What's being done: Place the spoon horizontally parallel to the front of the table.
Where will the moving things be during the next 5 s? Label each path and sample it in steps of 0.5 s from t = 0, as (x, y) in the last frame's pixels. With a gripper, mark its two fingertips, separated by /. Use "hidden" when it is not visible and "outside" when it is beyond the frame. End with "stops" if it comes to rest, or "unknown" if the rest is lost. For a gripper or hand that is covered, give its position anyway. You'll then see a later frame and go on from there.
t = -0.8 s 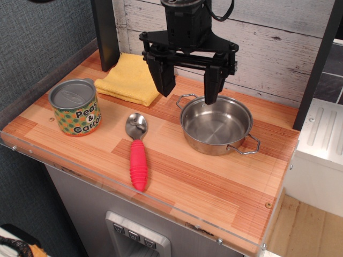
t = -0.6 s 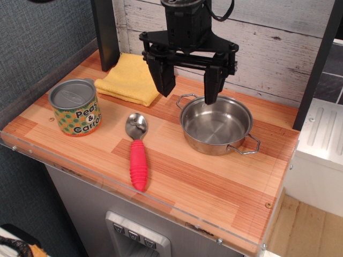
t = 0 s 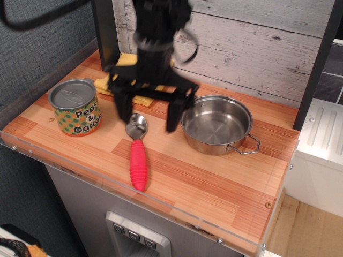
spoon with red handle: (138, 152) (138, 152) (138, 152) (140, 152) (145, 150) (150, 147) (178, 164) (198, 180) (200, 185) (200, 188) (200, 188)
black robot gripper: (126, 122)/(171, 131) (119, 144)/(161, 150) (123, 157)/(158, 159) (131, 160)/(153, 160) (139, 160)/(156, 155) (148, 159)/(162, 148) (179, 177)/(190, 163) (199, 194)/(208, 178) (193, 195)/(211, 174) (181, 183)/(210, 157) (168, 150)/(203, 128)

